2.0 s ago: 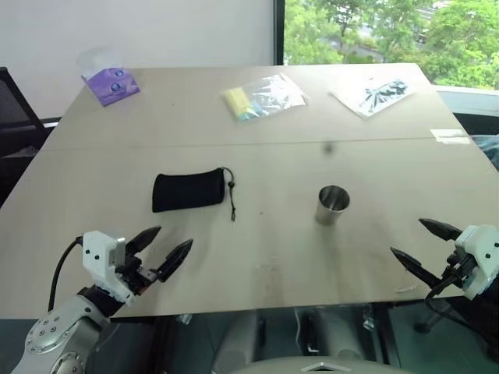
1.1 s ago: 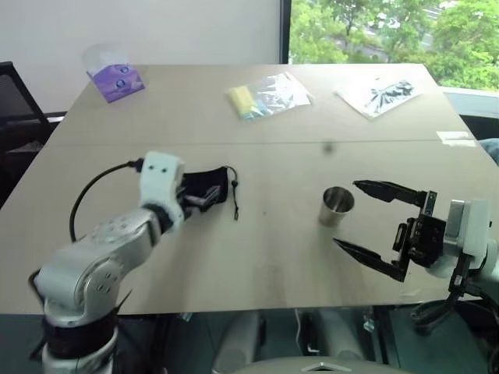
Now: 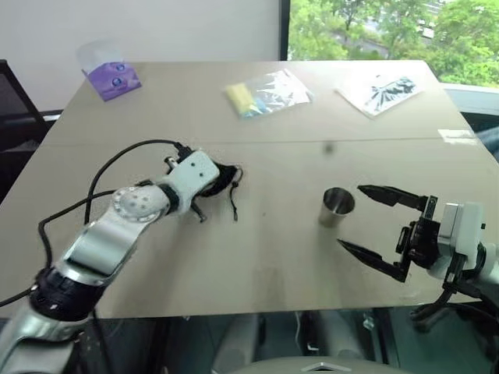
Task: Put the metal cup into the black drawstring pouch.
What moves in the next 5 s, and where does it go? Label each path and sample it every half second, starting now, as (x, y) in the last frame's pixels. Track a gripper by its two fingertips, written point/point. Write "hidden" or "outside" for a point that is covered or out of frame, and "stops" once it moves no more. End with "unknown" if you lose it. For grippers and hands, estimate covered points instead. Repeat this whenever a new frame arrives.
black drawstring pouch: (203, 182) (211, 183) (211, 183) (212, 181) (214, 179) (216, 177) (221, 175) (243, 175) (253, 175) (257, 171) (261, 158)
metal cup: (334, 206) (334, 206) (334, 206) (334, 206) (334, 206) (337, 204) (334, 197) (313, 178) (291, 174) (284, 183) (274, 182)
left gripper: (207, 171)/(223, 182) (207, 178)/(218, 196) (207, 188)/(218, 201) (217, 182)/(228, 195) (226, 176)/(238, 189) (229, 174)/(239, 187) (235, 172)/(244, 184) (259, 172)/(262, 181) (270, 172)/(272, 179) (276, 170)/(278, 178) (283, 167)/(284, 173)
right gripper: (357, 187)/(337, 239) (354, 195)/(332, 245) (351, 201)/(327, 249) (352, 200)/(332, 247) (353, 199)/(337, 245) (345, 194)/(330, 227) (336, 187)/(321, 209) (311, 173)/(299, 183) (289, 170)/(280, 176) (283, 178)/(274, 184) (269, 177)/(258, 186)

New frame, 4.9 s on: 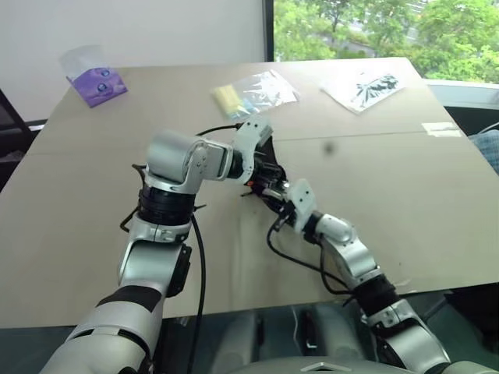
black drawstring pouch: (264, 160) (252, 150) (260, 139) (262, 126) (244, 139) (246, 137) (246, 138) (235, 164) (228, 157) (226, 151) (219, 157)
metal cup: (274, 182) hidden hidden hidden hidden hidden hidden hidden (228, 159) (227, 156) (222, 161)
left gripper: (282, 169)/(283, 175) (286, 157)/(287, 164) (289, 147)/(290, 154) (286, 135)/(287, 143) (269, 135)/(270, 141) (271, 141)/(272, 148) (268, 137)/(270, 143) (247, 149)/(249, 156) (231, 138)/(233, 143) (222, 134)/(224, 140) (214, 143)/(216, 150)
right gripper: (271, 182)/(259, 191) (261, 157)/(253, 165) (264, 148)/(257, 155) (267, 143)/(260, 151) (249, 147)/(241, 156) (252, 147)/(244, 156) (252, 142)/(245, 154) (239, 148)/(234, 171) (271, 153)/(255, 181) (251, 139)/(240, 159) (276, 121)/(271, 129)

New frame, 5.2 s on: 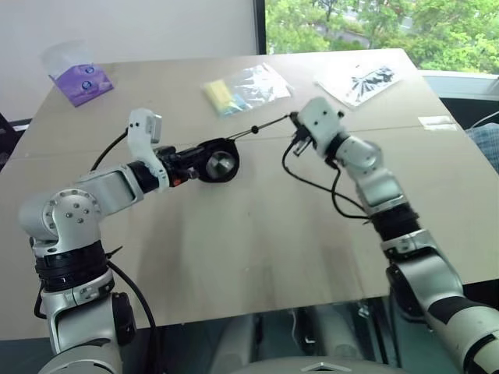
black drawstring pouch: (216, 161) (249, 165) (246, 165) (247, 167) (251, 179) (255, 177) (260, 175) (252, 174) (246, 173) (241, 168) (237, 163)
left gripper: (211, 148)/(213, 154) (252, 110)/(267, 118) (276, 117)/(289, 125) (280, 120)/(288, 124) (276, 124)/(283, 129) (277, 145)/(283, 152) (278, 166)/(284, 176) (254, 161)/(258, 168) (232, 151)/(235, 155) (230, 152)/(233, 158) (228, 152)/(231, 160)
right gripper: (292, 114)/(288, 117) (279, 76)/(276, 83) (273, 60)/(269, 67) (287, 59)/(283, 65) (313, 48)/(310, 54) (320, 100)/(313, 108) (327, 152)/(317, 163) (320, 158)/(303, 176) (307, 164)/(284, 189) (301, 162)/(279, 187) (296, 161)/(274, 186)

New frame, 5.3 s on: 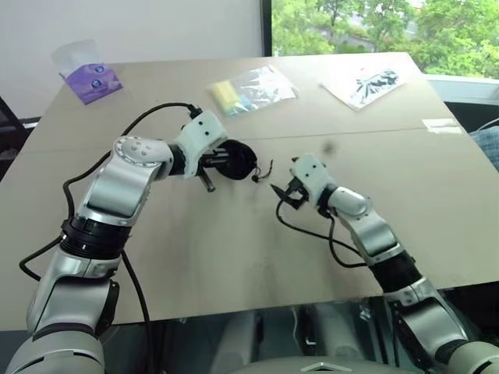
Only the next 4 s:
black drawstring pouch: (235, 160) (231, 153) (225, 153) (261, 162) (263, 167) (262, 167) (262, 168) (253, 168) (250, 167)
left gripper: (227, 153)/(229, 162) (223, 145)/(225, 153) (217, 145)/(218, 152) (262, 146)/(279, 162) (306, 129)/(315, 148) (313, 124)/(317, 132) (313, 135)/(316, 142) (276, 163)/(281, 170) (260, 166)/(278, 184)
right gripper: (292, 160)/(271, 185) (260, 156)/(244, 179) (264, 157)/(261, 161) (315, 107)/(311, 122) (310, 111)/(307, 127) (317, 114)/(313, 129) (319, 116)/(316, 132) (361, 134)/(355, 141) (368, 174)/(354, 189)

